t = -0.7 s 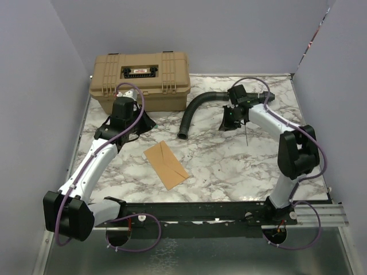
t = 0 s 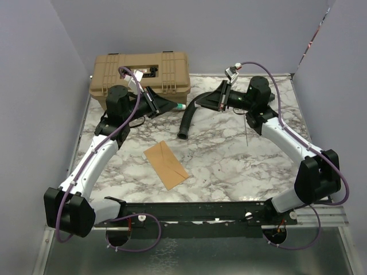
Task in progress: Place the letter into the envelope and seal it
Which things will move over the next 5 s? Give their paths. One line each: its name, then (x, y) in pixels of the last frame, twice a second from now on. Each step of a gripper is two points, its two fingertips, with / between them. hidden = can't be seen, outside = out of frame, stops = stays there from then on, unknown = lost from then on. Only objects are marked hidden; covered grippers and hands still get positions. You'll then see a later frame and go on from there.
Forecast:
green and white glue stick: (179, 107) (181, 106) (182, 106) (182, 106) (181, 102) (180, 101) (179, 101) (181, 100) (183, 100) (186, 113) (190, 136)
white glue stick cap: (197, 105) (194, 106) (191, 107) (189, 107) (188, 103) (186, 102) (186, 102) (187, 100) (189, 101) (191, 113) (196, 135)
robot's left gripper: (175, 104)/(176, 104) (178, 102)/(178, 101) (178, 105)/(178, 104) (178, 104)/(179, 104) (178, 101)/(178, 100) (176, 100)/(176, 99) (176, 101)/(176, 101) (178, 100)/(179, 100) (180, 97)/(180, 97) (176, 115)/(185, 111) (158, 122)/(171, 116)
robot's right gripper: (197, 103)/(197, 103) (193, 104)/(193, 105) (190, 106)/(190, 107) (189, 106)/(189, 106) (188, 102)/(188, 103) (184, 101)/(184, 101) (183, 102)/(182, 103) (184, 101)/(183, 101) (184, 99)/(184, 99) (191, 111)/(191, 112) (197, 136)/(197, 137)

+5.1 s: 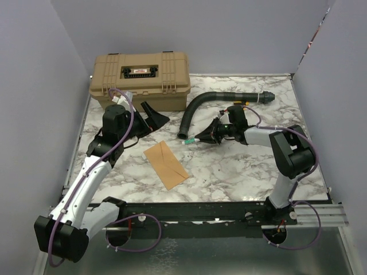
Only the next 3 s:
robot's left gripper: (156, 125)/(169, 118) (142, 132)/(159, 126) (120, 127)/(140, 118) (99, 121)/(121, 111) (94, 131)/(116, 120) (100, 134)/(121, 123) (105, 130)/(125, 120)
robot's right gripper: (196, 139)/(197, 140) (196, 137)/(204, 144) (216, 123)/(232, 131) (242, 122)/(262, 129) (259, 116)/(282, 123) stops

